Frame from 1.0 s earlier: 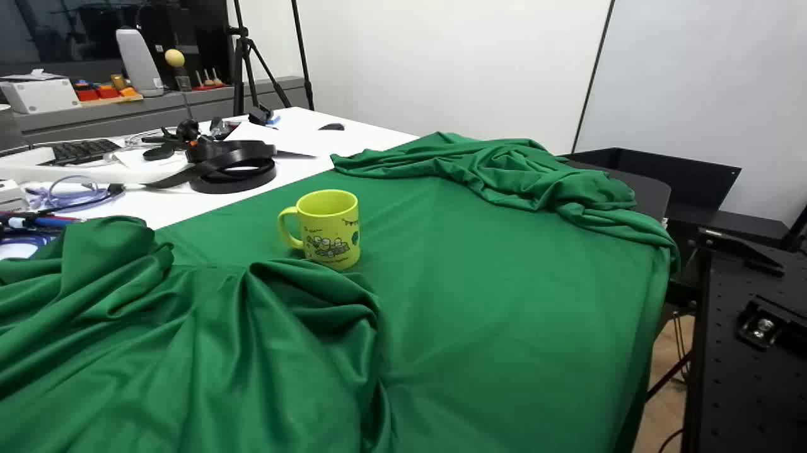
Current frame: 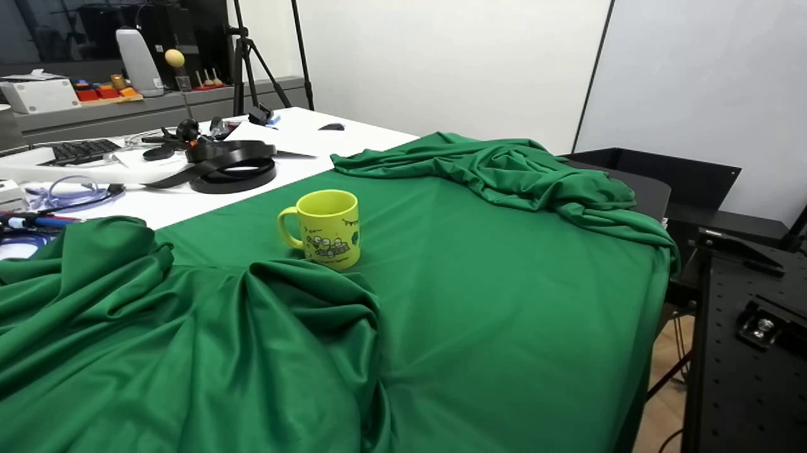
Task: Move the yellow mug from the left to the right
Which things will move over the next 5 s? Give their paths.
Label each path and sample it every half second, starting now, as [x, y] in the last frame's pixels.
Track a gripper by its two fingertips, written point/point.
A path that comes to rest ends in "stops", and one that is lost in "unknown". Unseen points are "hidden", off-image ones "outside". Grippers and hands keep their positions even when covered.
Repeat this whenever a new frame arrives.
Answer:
yellow mug: [327, 229] [327, 229] [327, 229] [327, 229] [327, 229] [327, 229] [327, 229] [327, 229] [329, 229] [346, 217] [400, 192]
black robot gripper: outside [462, 10]/[499, 8] [446, 50]/[486, 41] [423, 110]/[466, 91] [393, 147]/[439, 126] [360, 173]/[410, 154] [327, 199]/[381, 181] [339, 206]/[372, 197] [350, 212]/[365, 211] [367, 198]/[380, 199] [423, 173]/[434, 175]

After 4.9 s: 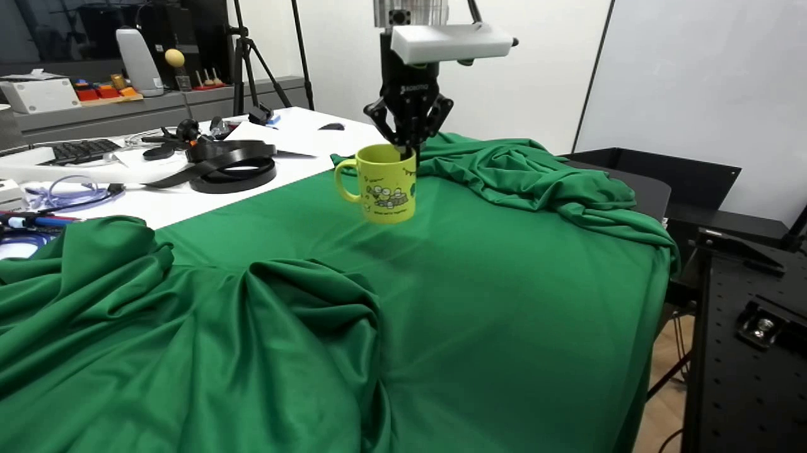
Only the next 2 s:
yellow mug: [383, 184] [447, 216] [451, 224] [450, 230] [450, 235]
black robot gripper: [406, 165]/[417, 166] [470, 196]/[480, 198] [462, 197]/[486, 196] [449, 197]/[488, 191] [440, 196]/[489, 187]

